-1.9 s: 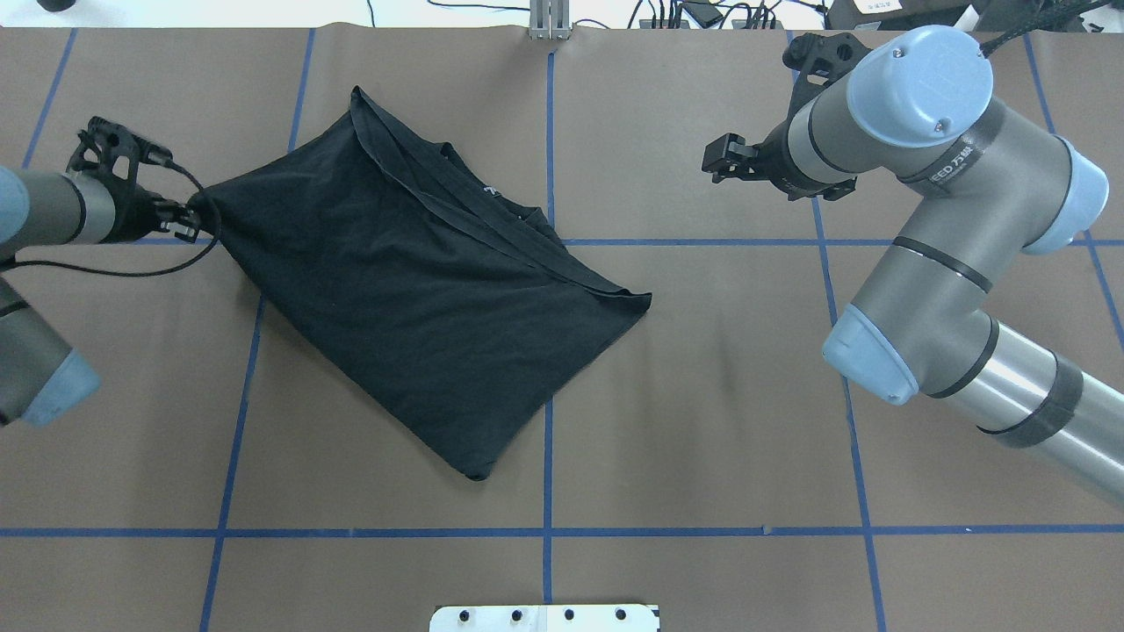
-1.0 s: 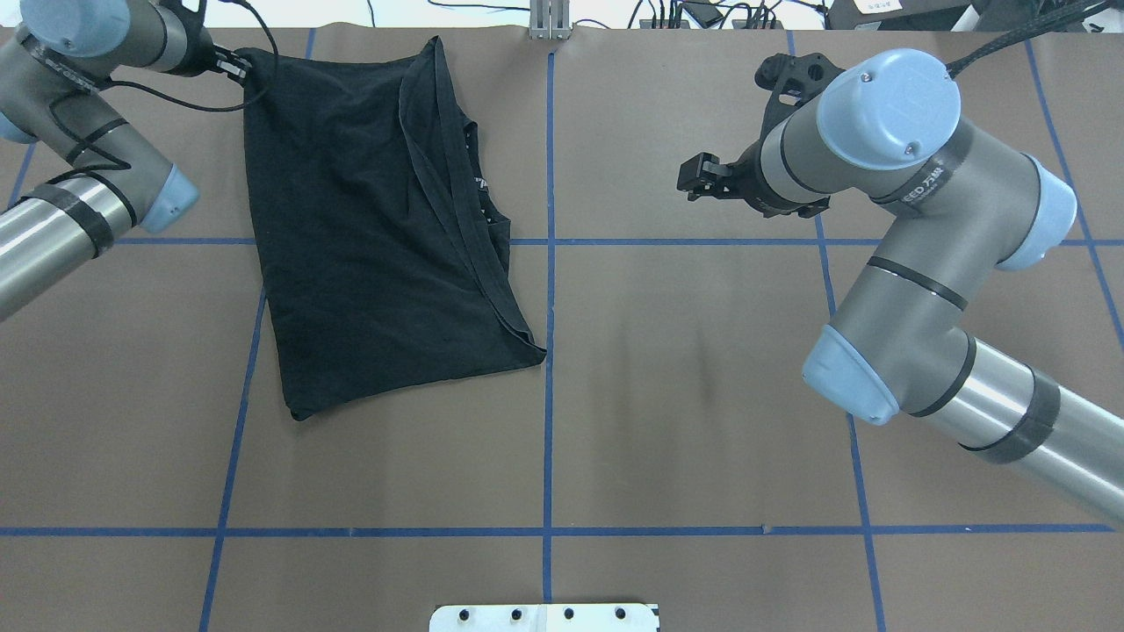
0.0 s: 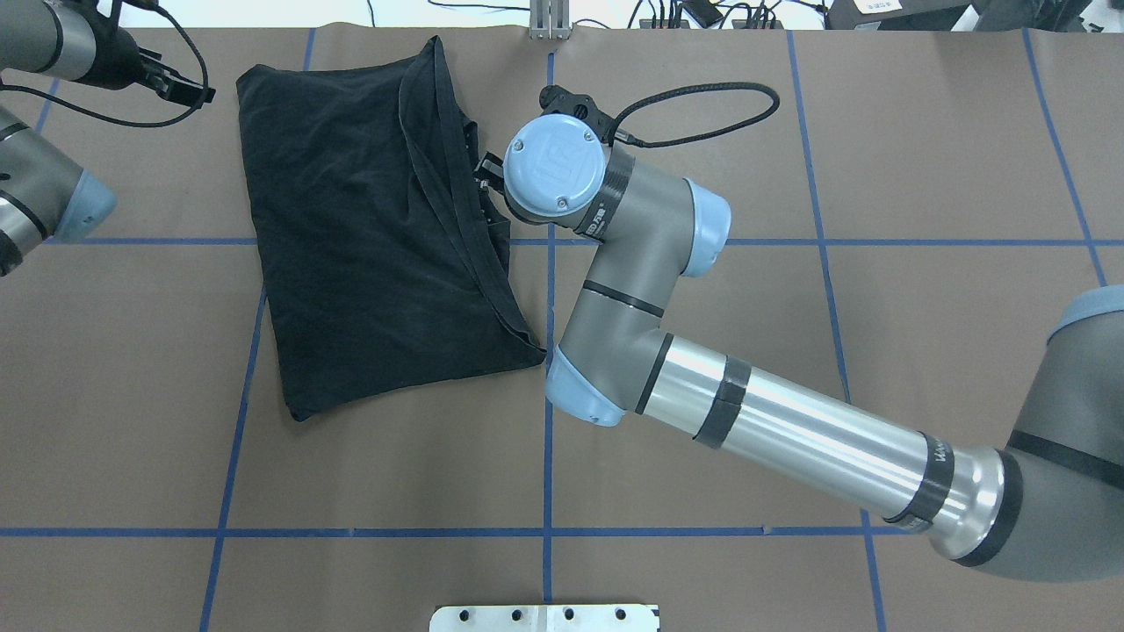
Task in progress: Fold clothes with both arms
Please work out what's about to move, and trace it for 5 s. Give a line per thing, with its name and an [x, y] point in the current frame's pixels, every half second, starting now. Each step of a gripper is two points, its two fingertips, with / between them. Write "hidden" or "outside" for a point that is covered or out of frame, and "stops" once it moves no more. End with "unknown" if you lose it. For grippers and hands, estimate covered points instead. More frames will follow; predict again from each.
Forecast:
black folded shirt: [378, 233] [378, 233] [378, 233] [378, 233] [378, 233] [378, 233] [378, 233] [378, 233] [383, 239] [425, 270] [455, 289]
robot's right gripper: [501, 185]/[559, 217] [473, 207]/[523, 237] [473, 222]/[513, 246] [474, 227]/[512, 247] [481, 234]/[516, 251] [486, 237]/[512, 249] [491, 242]/[499, 246] [486, 244]/[487, 244] [498, 260]/[498, 260] [563, 315]/[563, 316] [564, 301]/[582, 308]

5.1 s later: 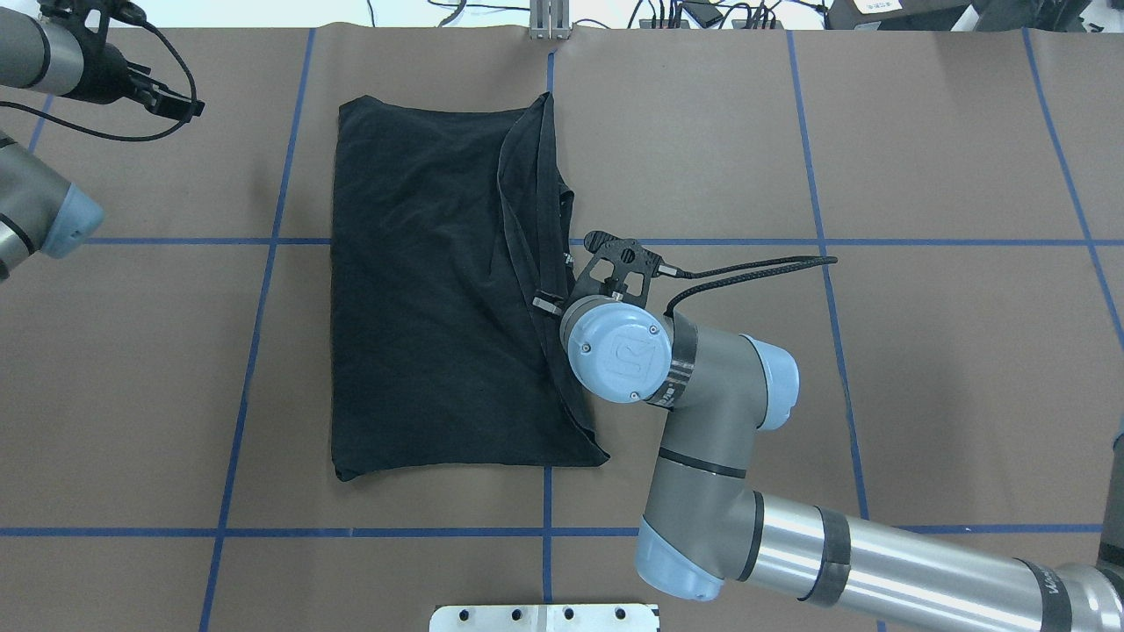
robot's right gripper: [561, 293]/[583, 301] [498, 213]/[558, 233] [500, 190]/[544, 205] [495, 196]/[526, 206] [494, 208]/[520, 215] [508, 206]/[508, 206] [542, 201]/[543, 201] [590, 227]/[592, 227] [546, 222]/[592, 223] [505, 282]/[567, 284] [524, 306]/[573, 304]

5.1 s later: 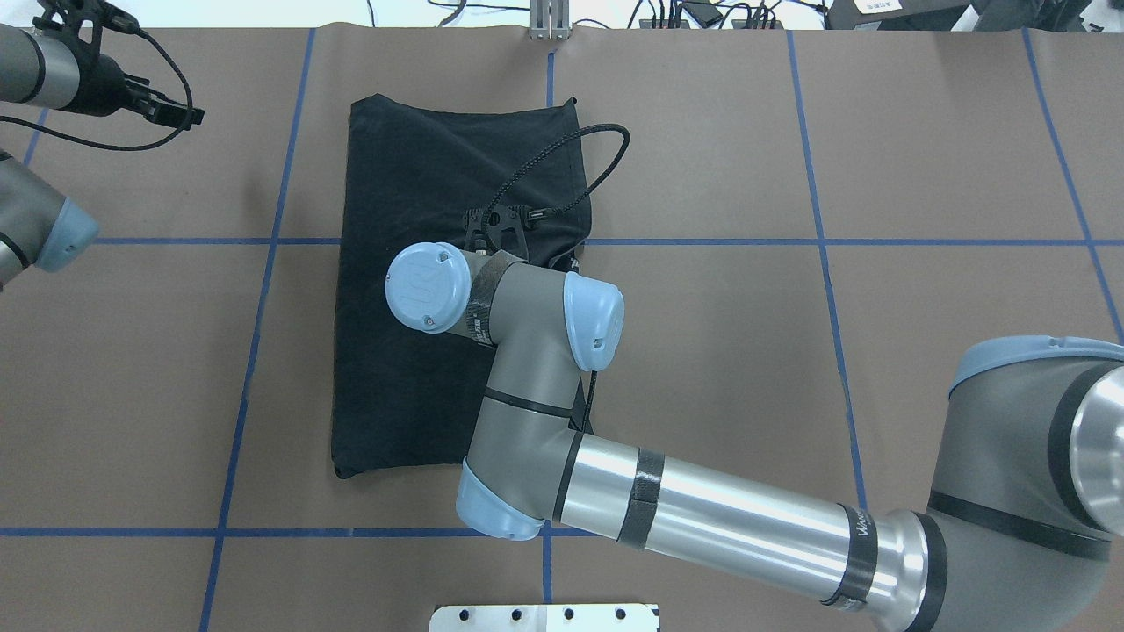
black folded shirt: [464, 290] [464, 290] [476, 293] [491, 297] [502, 300] stops
robot's left gripper: [150, 89]/[201, 118] [149, 91]/[199, 120] [149, 91]/[199, 120] [150, 90]/[201, 118] [161, 85]/[213, 108] [239, 142]/[288, 153] [328, 291]/[376, 292] [362, 420]/[411, 415] [368, 450]/[414, 440] [389, 451]/[410, 445] [400, 449]/[403, 448]
robot's right gripper: [527, 307]/[573, 304] [551, 304]/[567, 302] [561, 298]/[561, 298] [603, 307]/[603, 307] [628, 329]/[647, 328] [596, 313]/[664, 320] [623, 344]/[697, 366] [623, 354]/[695, 377] [621, 353]/[693, 377] [620, 353]/[692, 376] [614, 350]/[683, 379]

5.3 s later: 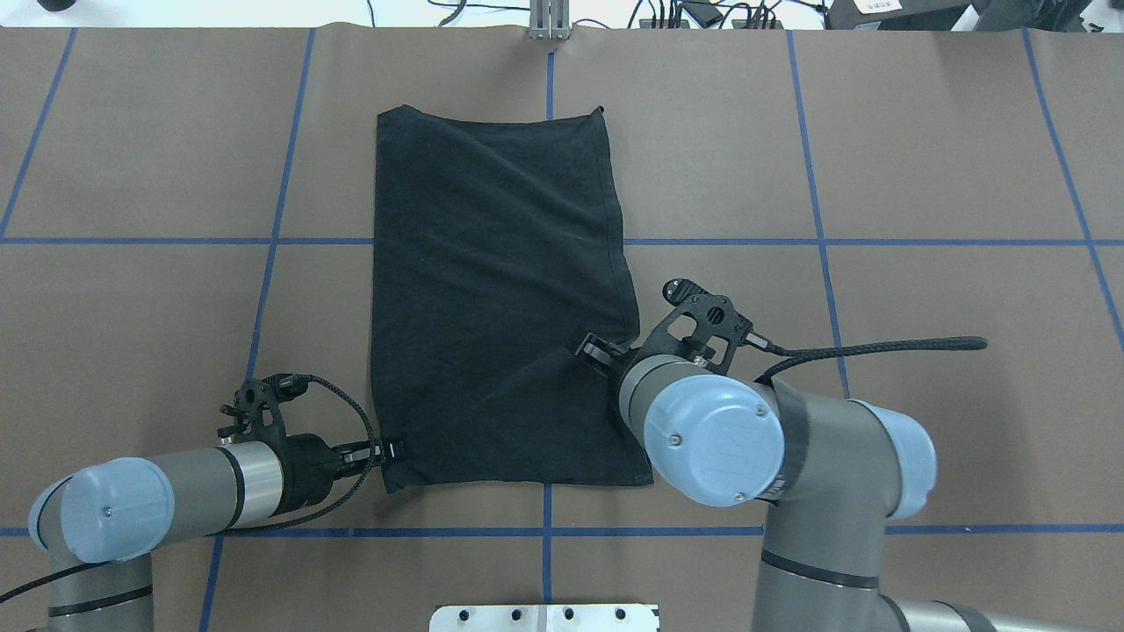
black folded shirt: [502, 300] [502, 300] [502, 300] [502, 300] [502, 300] [502, 300] [502, 300] [502, 300] [503, 302] [514, 356] [536, 417]
robot's left gripper: [402, 448]/[405, 448] [403, 448]/[406, 447] [403, 448]/[405, 447] [403, 447]/[405, 447] [402, 448]/[405, 447] [402, 448]/[404, 448] [401, 448]/[404, 447] [400, 448]/[403, 447] [403, 448]/[406, 447] [404, 462]/[406, 462] [382, 502]/[385, 501]
robot's right gripper: [591, 347]/[652, 386] [557, 376]/[606, 417] [572, 406]/[619, 442] [564, 408]/[606, 440] [566, 411]/[606, 441] [569, 413]/[606, 440] [567, 412]/[603, 439] [570, 414]/[584, 425] [575, 408]/[577, 409] [594, 424]/[596, 426] [639, 546]/[642, 548]

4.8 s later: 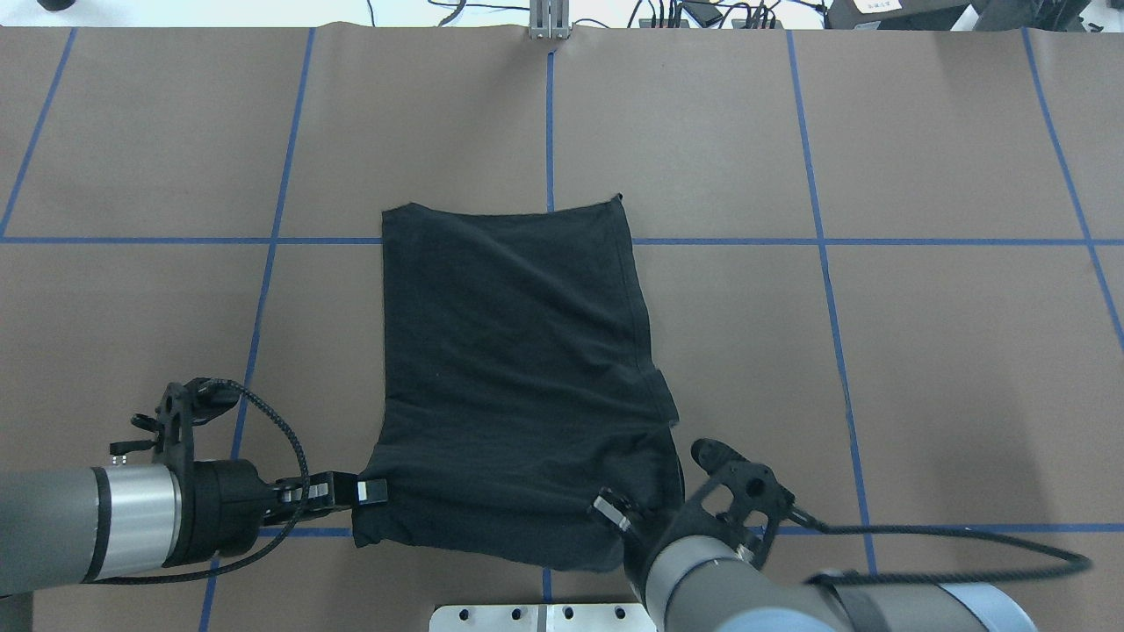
black folded shirt: [520, 386] [546, 416] [549, 391] [547, 371] [543, 356] [538, 341] [533, 326] stops
robot's left gripper: [387, 485]/[390, 485] [399, 505]/[402, 505] [434, 438]/[437, 437] [431, 363]/[434, 362] [434, 290]/[437, 290] [432, 265]/[435, 264] [428, 258]/[431, 257] [399, 239]/[434, 235] [318, 191]/[376, 199] [162, 161]/[227, 190] outside/[40, 193]
robot's right gripper: [620, 499]/[622, 501] [649, 529]/[652, 531] [630, 425]/[632, 427] [601, 338]/[603, 340] [582, 278]/[584, 280] [582, 258]/[584, 260] [597, 247]/[599, 249] [598, 220]/[628, 241] [631, 181]/[694, 209] [804, 194]/[879, 204] [1069, 232]/outside

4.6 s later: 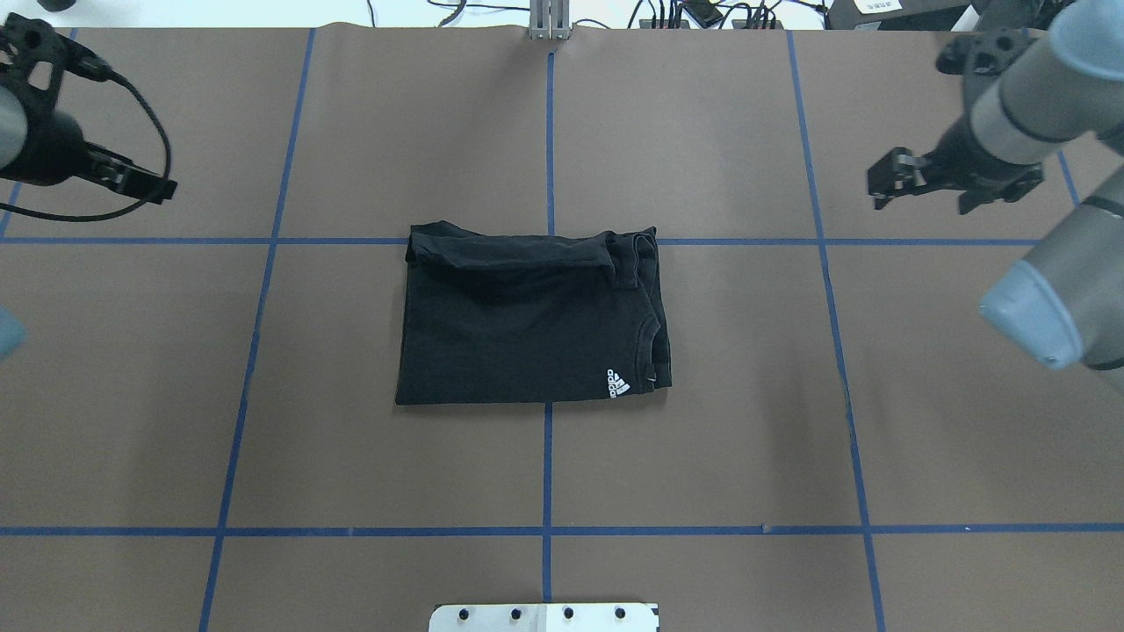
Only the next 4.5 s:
robot's left gripper: [104, 156]/[171, 189] outside outside outside outside outside outside outside outside outside
robot's right gripper: [877, 203]/[954, 207] outside outside outside outside stops

